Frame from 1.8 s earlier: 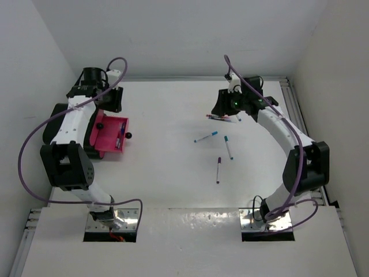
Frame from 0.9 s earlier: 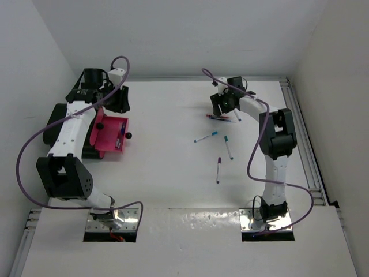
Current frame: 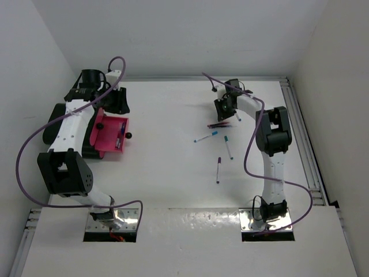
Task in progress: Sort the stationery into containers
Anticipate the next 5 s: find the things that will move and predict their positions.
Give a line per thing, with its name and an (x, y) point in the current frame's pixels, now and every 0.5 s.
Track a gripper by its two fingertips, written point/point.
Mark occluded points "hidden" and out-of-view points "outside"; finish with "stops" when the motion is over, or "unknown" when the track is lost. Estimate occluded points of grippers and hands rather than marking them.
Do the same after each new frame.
dark blue pen: (223, 126) (223, 133) (224, 137) (224, 137) (224, 137) (228, 136) (230, 140) (226, 138) (222, 136) stops
red pen: (221, 123) (222, 132) (222, 137) (222, 137) (222, 137) (221, 137) (221, 137) (220, 136) stops
white marker with light blue cap: (206, 137) (206, 143) (206, 147) stops
left gripper: (129, 113)/(123, 114) (130, 114)/(124, 116) (130, 115)/(125, 117) (131, 116)/(125, 118) (132, 118)/(126, 120) (133, 121)/(127, 122) stops
right gripper: (219, 121)/(225, 118) (220, 133)/(225, 131) (223, 138)/(228, 137) (229, 130)/(236, 131) (230, 127)/(238, 128) (231, 128)/(238, 128) (234, 129)/(238, 129) (233, 127)/(237, 127) (231, 124)/(236, 125) (231, 133)/(237, 135) (229, 133)/(236, 136)

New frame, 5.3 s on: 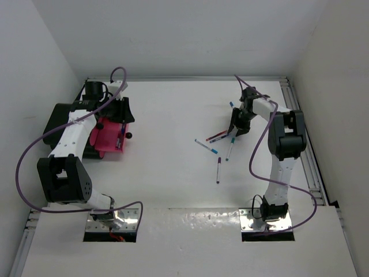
dark blue pen: (222, 137) (224, 139) (229, 141) (228, 142) (223, 137) (209, 127) (184, 123) (181, 125) (173, 126) (131, 127) (115, 132)
white marker with teal cap: (230, 149) (230, 149) (231, 149) (236, 150) (239, 150) stops
left gripper: (134, 121)/(129, 123) (134, 122)/(128, 123) (132, 122)/(127, 124) (130, 123)/(125, 125) (133, 120)/(129, 122) (152, 120)/(150, 122) (180, 126)/(178, 129) (184, 121)/(183, 124) (178, 121)/(177, 122) (134, 122)/(132, 122) (119, 125)/(114, 125)
right gripper: (228, 133)/(236, 136) (228, 133)/(235, 135) (230, 134)/(234, 135) (227, 135)/(230, 135) (222, 129)/(224, 130) (207, 117)/(209, 119) (181, 111)/(183, 113) (178, 112)/(180, 114) (173, 114)/(177, 116) (201, 112)/(210, 114) (216, 115)/(226, 116)

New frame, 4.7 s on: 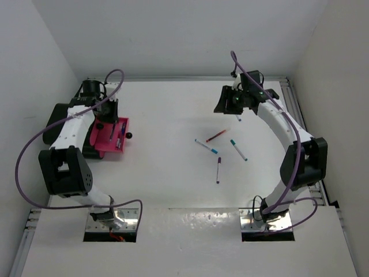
dark blue pen: (113, 128) (116, 134) stops
red pen: (218, 135) (218, 135) (218, 135) (218, 134) (216, 130) (201, 115) (177, 114) (166, 123) (163, 123) (159, 123) (139, 110)
left gripper: (115, 122)/(113, 122) (120, 125)/(115, 125) (124, 116)/(119, 118) (126, 109)/(122, 113) (126, 109)/(122, 113) (137, 110)/(135, 114) (151, 114)/(150, 116) (161, 114)/(160, 117) (164, 115)/(163, 118) (161, 115)/(160, 117) (137, 104)/(136, 106)
right gripper: (214, 111)/(224, 114) (217, 116)/(227, 118) (217, 125)/(226, 127) (216, 131)/(224, 134) (215, 130)/(218, 130) (199, 113)/(201, 114) (174, 112)/(175, 113) (163, 120)/(165, 122) (160, 121)/(162, 122) (160, 121)/(162, 123) (170, 114)/(172, 116)

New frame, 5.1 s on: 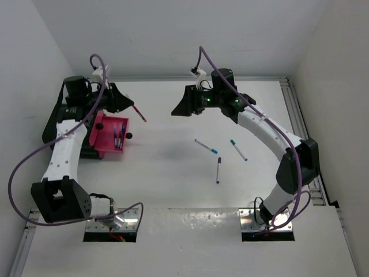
dark blue pen: (115, 136) (115, 136) (115, 136) (116, 136) (117, 136) (117, 136) (117, 136) (112, 136) (106, 135) (102, 135) (100, 135)
red pen: (136, 108) (111, 124) (107, 133) (111, 135) (114, 136) (114, 136) (114, 136) (109, 135) (103, 134) (99, 134) (98, 134)
pink middle drawer with black knob: (112, 134) (112, 134) (112, 134) (112, 134) (112, 134) (112, 134) (112, 134) (107, 134) (102, 133) (99, 133) (97, 133)
left gripper: (134, 103)/(133, 104) (114, 117)/(111, 117) (111, 126)/(107, 124) (98, 115)/(94, 115) (85, 107)/(81, 107) (82, 120)/(78, 120) (80, 121)/(77, 121) (79, 121)/(76, 121) stops
right gripper: (171, 113)/(174, 115) (175, 116)/(177, 118) (175, 118)/(178, 120) (169, 118)/(171, 120) (160, 121)/(163, 122) (141, 134)/(143, 136) (125, 138)/(127, 140) (120, 139)/(121, 141) (114, 139)/(115, 141) (110, 139)/(111, 142) (105, 134)/(107, 136)

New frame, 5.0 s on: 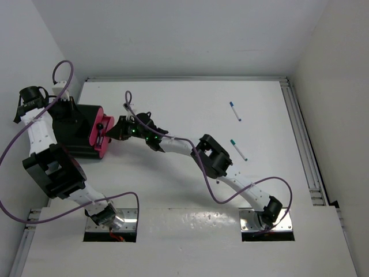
left gripper: (77, 122)/(74, 122) (77, 122)/(74, 122) (88, 115)/(84, 115) (109, 147)/(106, 146) (111, 143)/(108, 142) (112, 143)/(110, 142) (113, 143)/(111, 142) (113, 138)/(111, 137) (116, 127)/(112, 126) (103, 131)/(99, 125) (102, 131)/(100, 124)
right gripper: (105, 134)/(107, 136) (105, 135)/(107, 138) (116, 124)/(118, 126) (161, 129)/(163, 131) (164, 125)/(166, 127) (167, 124)/(169, 126) stops

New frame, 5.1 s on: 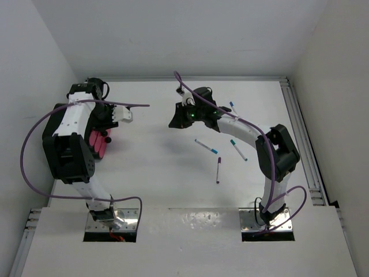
white marker with light blue cap: (206, 147) (206, 147) (206, 147) (206, 147) (206, 147) (206, 147) (206, 147) (206, 147) (206, 146) (204, 145) (193, 143)
pink top drawer with black knob: (84, 126) (84, 126) (89, 126) (101, 126) (106, 126) (109, 127) stops
left gripper: (102, 130)/(101, 124) (101, 129)/(101, 125) (105, 130)/(105, 125) (117, 131)/(117, 126) (122, 131)/(122, 126) (126, 128)/(128, 106) (129, 116)/(122, 92) (133, 126)/(118, 104) (131, 131)/(117, 112) (133, 140)/(123, 121) (142, 162)/(144, 137)
right gripper: (169, 125)/(171, 128) (168, 125)/(170, 127) (168, 125)/(170, 127) (168, 126)/(170, 128) (168, 126)/(171, 128) (168, 127)/(176, 130) (187, 134)/(195, 136) (210, 153)/(217, 153) (209, 151)/(215, 150) (207, 150)/(210, 149) (196, 148)/(198, 149)

